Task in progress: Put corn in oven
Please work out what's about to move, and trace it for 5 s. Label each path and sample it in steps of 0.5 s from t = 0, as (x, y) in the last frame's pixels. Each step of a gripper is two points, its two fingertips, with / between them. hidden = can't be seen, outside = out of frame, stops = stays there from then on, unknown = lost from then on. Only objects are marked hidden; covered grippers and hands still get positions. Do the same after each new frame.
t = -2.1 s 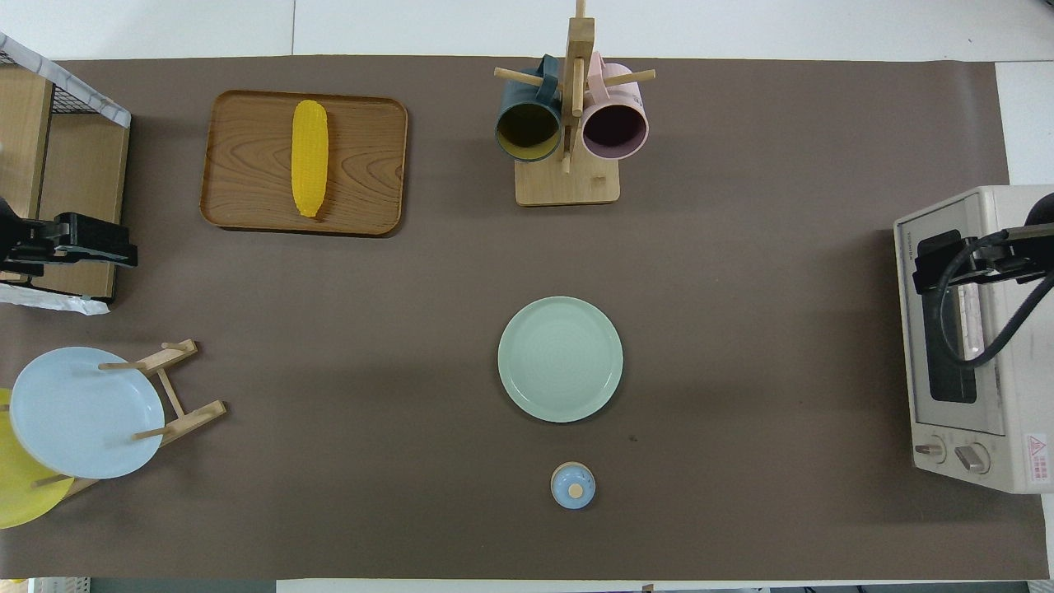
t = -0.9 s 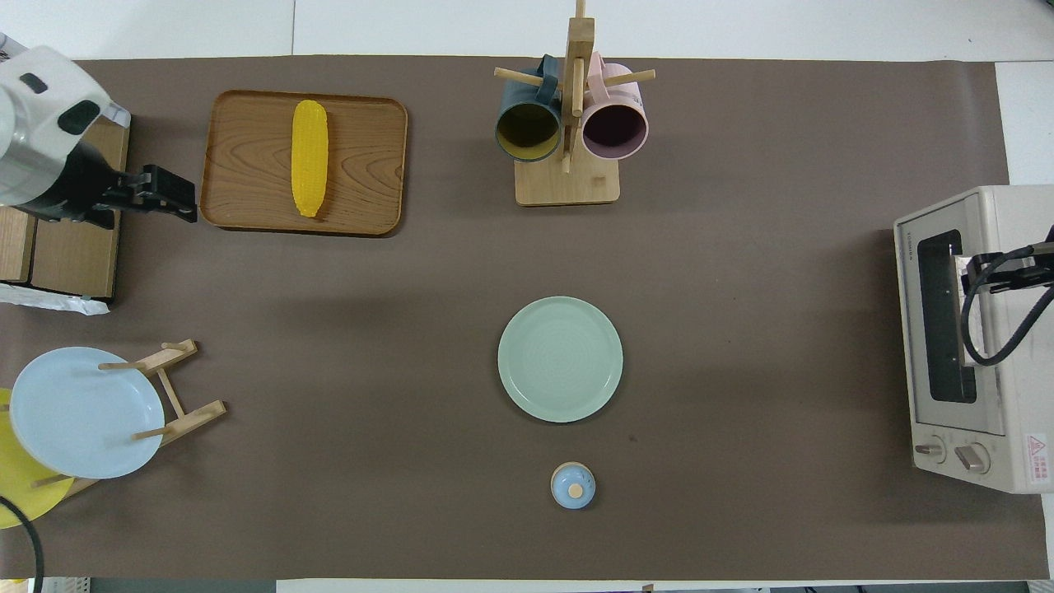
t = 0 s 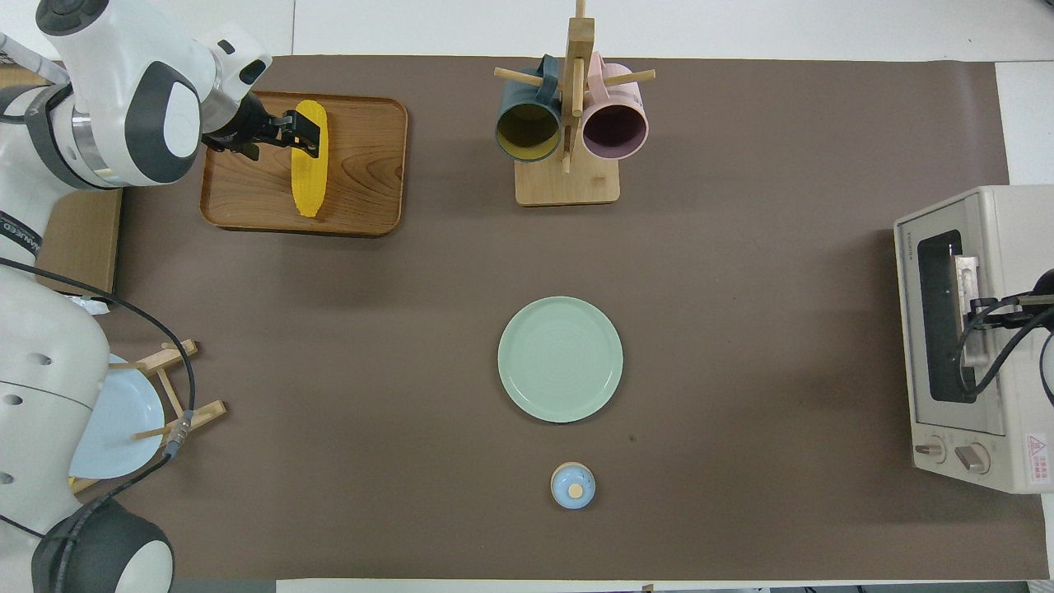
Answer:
yellow corn cob: (310, 158) (310, 158) (310, 158) (309, 157) (335, 190) (420, 296) (517, 375) (558, 380) (568, 375) (568, 372) (570, 366)
toaster oven door with glass window: (949, 313) (949, 313) (945, 314) (931, 315) (904, 316) (875, 319) (862, 321) stops
robot's left gripper: (311, 147)/(255, 150) (308, 125)/(251, 125) (329, 138)/(275, 137) (325, 145)/(294, 145) (332, 136)/(299, 143) (430, 263)/(391, 271) (540, 350)/(503, 354) (574, 351)/(540, 354) (582, 346)/(548, 348) (590, 345)/(537, 349) (527, 311)/(463, 321)
robot's right gripper: (977, 320)/(976, 320) (981, 323)/(981, 323) (974, 322)/(973, 322) (946, 315)/(945, 315) (870, 308)/(870, 308) (817, 306)/(816, 307) (800, 309)/(800, 309) (794, 315)/(794, 315) (796, 307)/(794, 307) (842, 276)/(790, 280) (876, 290)/(803, 301)

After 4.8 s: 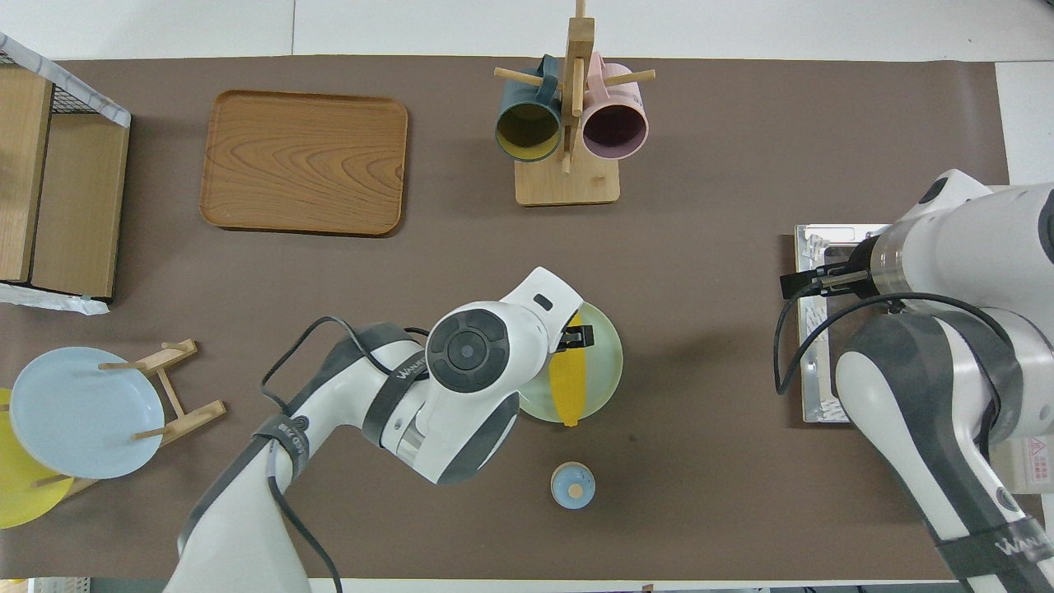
yellow corn cob: (568, 367) (572, 364) (573, 362) (573, 362) (573, 362) (588, 361) (644, 321) (775, 311) hidden hidden hidden
pale green plate: (560, 357) (560, 357) (560, 357) (560, 357) (560, 357) (573, 357) (638, 320) (766, 311) hidden hidden hidden
robot's left gripper: (570, 331)/(511, 338) (432, 283)/(363, 301) (225, 270)/(142, 284) (158, 282)/(66, 294) (147, 267)/(56, 278) (160, 237)/(73, 248) (159, 252)/(72, 263) (152, 256)/(63, 268) stops
robot's right gripper: (863, 277)/(793, 288) (838, 291)/(762, 301) (621, 309)/(550, 315) (537, 338)/(478, 342) (534, 355)/(497, 358) (520, 361)/(519, 362) (564, 329)/(562, 329) (694, 302)/(692, 302) (810, 310)/(809, 310) (858, 312)/(856, 312) (866, 321)/(864, 321)

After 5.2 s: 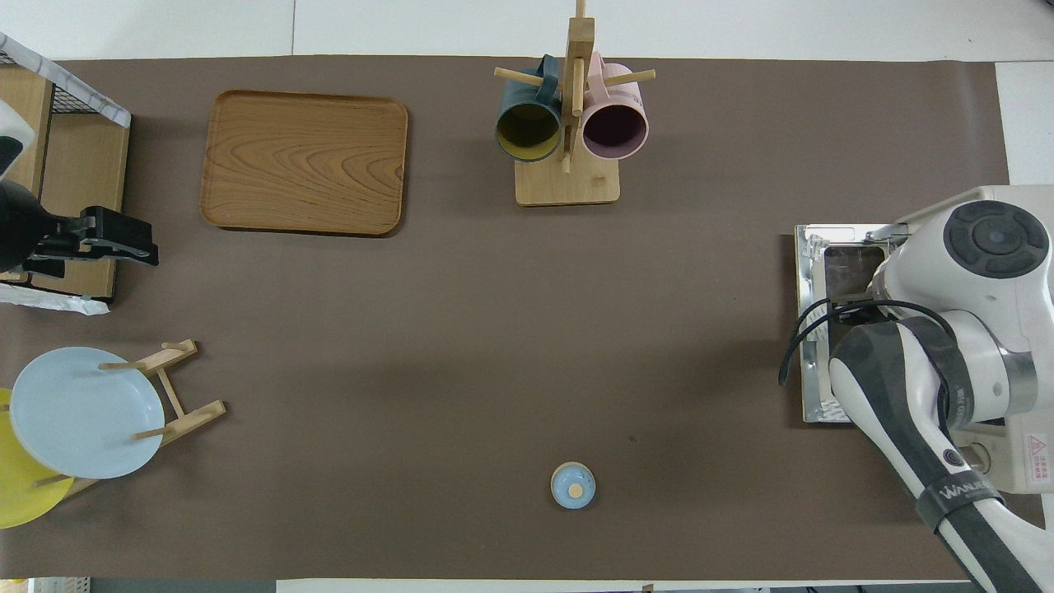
pale green plate: hidden hidden hidden hidden hidden (937, 321) (937, 321) (937, 321) (957, 318) (978, 316) (988, 316)
toaster oven door with glass window: (856, 323) (856, 323) (856, 323) (856, 323) (856, 323) (856, 323) (856, 323) (856, 323) (871, 320) (908, 316) (947, 313)
robot's right gripper: (871, 320)/(869, 320) (887, 322)/(885, 322) (894, 324)/(878, 326) (914, 307)/(877, 311) (907, 296)/(856, 305) (790, 325)/(789, 325) (767, 368)/(767, 368) (788, 378)/(788, 378) (813, 367)/(812, 367) (932, 339)/(931, 339) (969, 330)/(966, 330)

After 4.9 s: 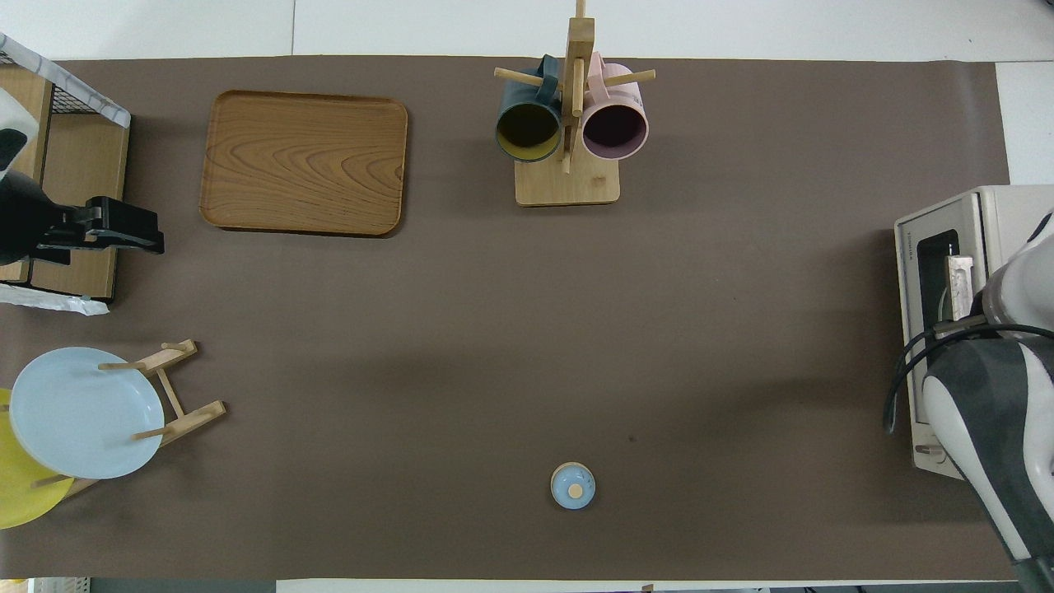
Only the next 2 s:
robot's right gripper: (973, 331)/(971, 332) (961, 289)/(922, 296) (984, 269)/(899, 283) (995, 267)/(908, 280) (1018, 271)/(929, 277)

